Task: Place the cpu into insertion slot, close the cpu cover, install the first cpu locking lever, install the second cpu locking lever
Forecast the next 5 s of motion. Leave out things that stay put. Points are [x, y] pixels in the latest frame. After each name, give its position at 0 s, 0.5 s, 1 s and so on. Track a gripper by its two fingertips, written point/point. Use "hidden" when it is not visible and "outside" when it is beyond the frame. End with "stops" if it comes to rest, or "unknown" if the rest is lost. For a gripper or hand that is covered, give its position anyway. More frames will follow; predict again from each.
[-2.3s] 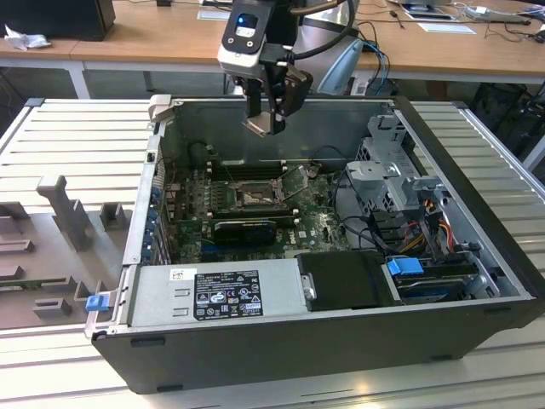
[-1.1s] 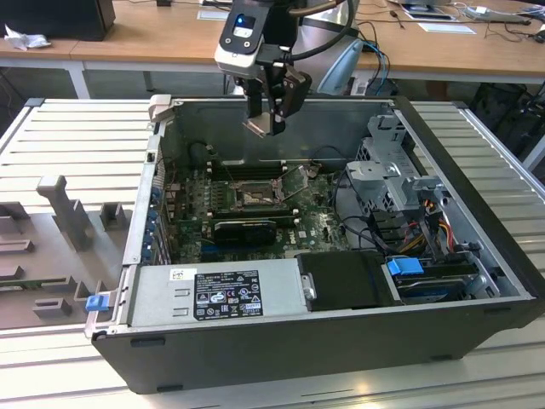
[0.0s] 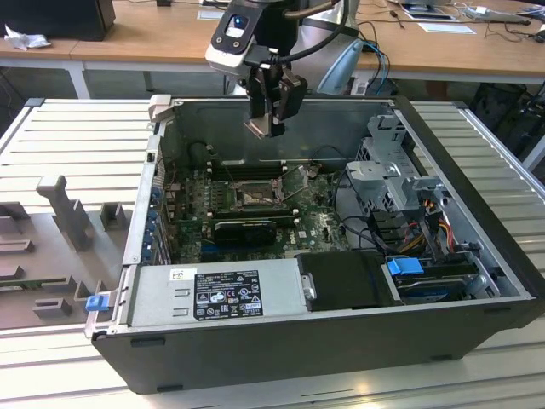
silver cpu chip: [264, 126] [264, 128] [264, 130] [265, 131] [265, 134] [265, 138] [265, 141] [265, 143] [265, 147] [265, 151] [265, 156]
gripper: [275, 136]/[259, 120] [274, 138]/[261, 121] [273, 139]/[262, 122] [273, 141]/[262, 124] [273, 144]/[262, 127] [272, 147]/[262, 130] [272, 150]/[262, 133] [272, 153]/[261, 136] [272, 155]/[261, 138] [272, 158]/[261, 141] [270, 164]/[262, 146]

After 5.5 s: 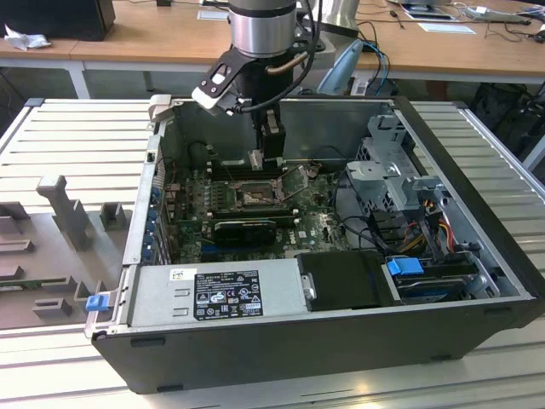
silver cpu chip: [266, 160] [265, 167] [264, 174] [264, 178] [263, 181] [262, 183] [261, 184] [260, 186] [259, 188] stops
gripper: [269, 170]/[264, 152] [268, 177]/[264, 159] [266, 183]/[264, 165] [265, 188]/[263, 171] [264, 191]/[262, 173] [263, 193]/[261, 175] [261, 195]/[259, 178] [259, 199]/[257, 182] stops

